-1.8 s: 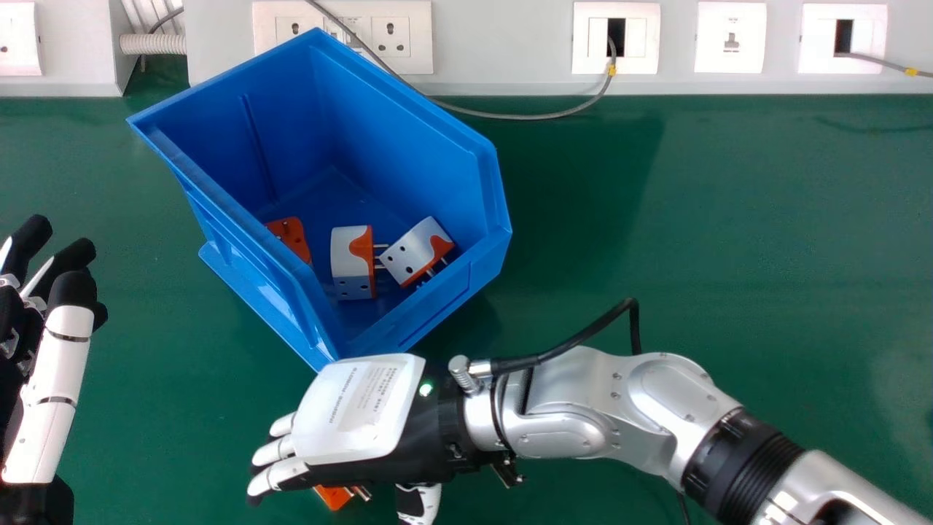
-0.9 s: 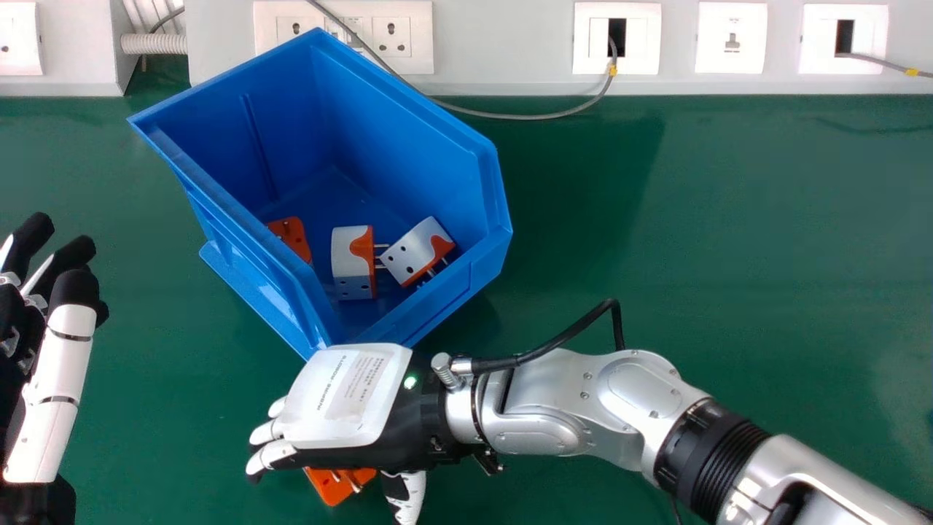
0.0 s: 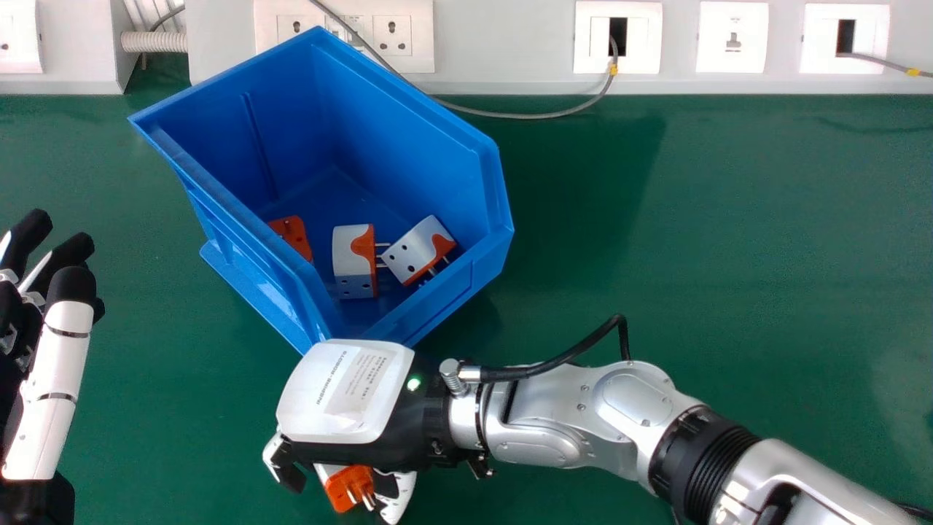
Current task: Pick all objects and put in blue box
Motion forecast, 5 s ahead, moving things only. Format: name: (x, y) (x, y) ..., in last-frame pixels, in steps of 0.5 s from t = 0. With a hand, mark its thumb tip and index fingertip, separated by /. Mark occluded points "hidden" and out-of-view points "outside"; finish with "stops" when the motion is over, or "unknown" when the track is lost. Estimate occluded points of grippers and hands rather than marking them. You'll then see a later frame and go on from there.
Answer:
white and orange plug adapter: (343, 477) (344, 475) (341, 475) (336, 470) (331, 465) (320, 456) (308, 447) (306, 437) (344, 416) (386, 349) (428, 283)
left robot hand: (74, 273)/(39, 217) (74, 273)/(41, 217) (71, 274)/(36, 219) (70, 271)/(34, 216) (69, 268)/(32, 213) (66, 264)/(32, 210) (62, 261)/(32, 206) (59, 257)/(30, 202) (56, 253)/(24, 198) (61, 251)/(28, 194) (65, 248)/(33, 190)
right robot hand: (380, 518)/(296, 486) (382, 519)/(305, 486) (379, 519)/(305, 487) (372, 520)/(298, 485) (366, 521)/(291, 483) (351, 518)/(274, 475) (334, 515)/(255, 465) (326, 511)/(244, 454) (355, 493)/(275, 428) (386, 419)/(321, 349) (417, 346)/(368, 270)

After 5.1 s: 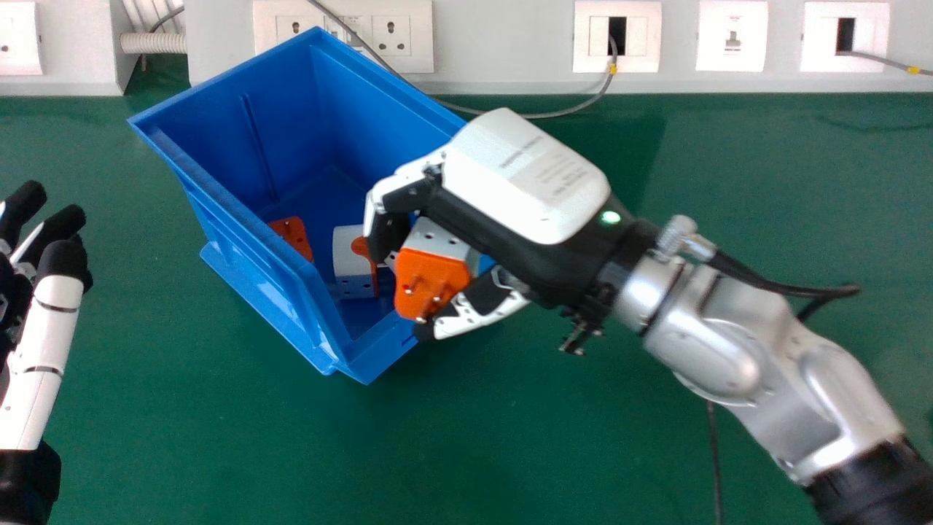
white and orange plug adapter: (436, 270) (391, 254) (377, 225) (382, 218) (383, 221) (373, 223) (373, 235) (368, 268) (364, 290) stops
white and orange plug adapter: (353, 262) (353, 262) (356, 258) (356, 258) (356, 258) (356, 258) (356, 258) (345, 249) (337, 242) stops
left robot hand: (66, 248)/(33, 190) (65, 254)/(35, 195) (55, 268)/(27, 209) (48, 276)/(18, 217) (47, 284)/(7, 225) (59, 280)/(14, 221) (66, 279)/(16, 220) (70, 282)/(18, 224) (73, 283)/(20, 225) (76, 277)/(22, 219) (79, 267)/(24, 210)
right robot hand: (423, 331)/(378, 254) (386, 304)/(344, 237) (372, 265)/(339, 204) (374, 252)/(350, 196) (381, 252)/(358, 197) (366, 257)/(344, 199) (364, 272)/(340, 210) (374, 283)/(316, 156) (381, 288)/(298, 113) (381, 281)/(292, 101) (387, 265)/(283, 76)

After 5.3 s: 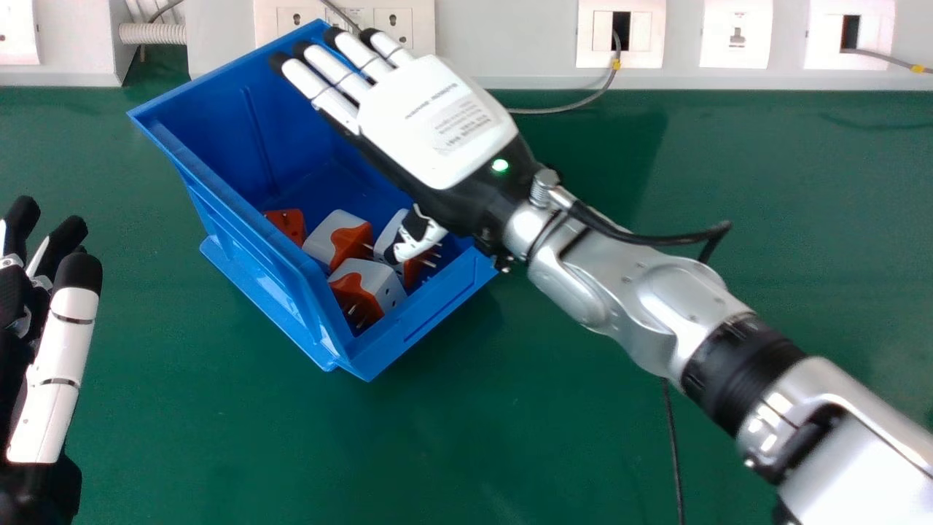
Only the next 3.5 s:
left robot hand: (82, 261)/(26, 204) (86, 264)/(34, 202) (87, 269)/(39, 205) (88, 272)/(48, 214) (102, 279)/(64, 224) (127, 292)/(77, 239) (129, 293)/(92, 247) (130, 293)/(101, 252)
right robot hand: (391, 255)/(277, 61) (436, 298)/(373, 61) (495, 339)/(519, 92) (550, 338)/(656, 151) (616, 287)/(694, 182) (727, 233)/(716, 198) (731, 229)/(713, 198) (733, 226)/(711, 198)

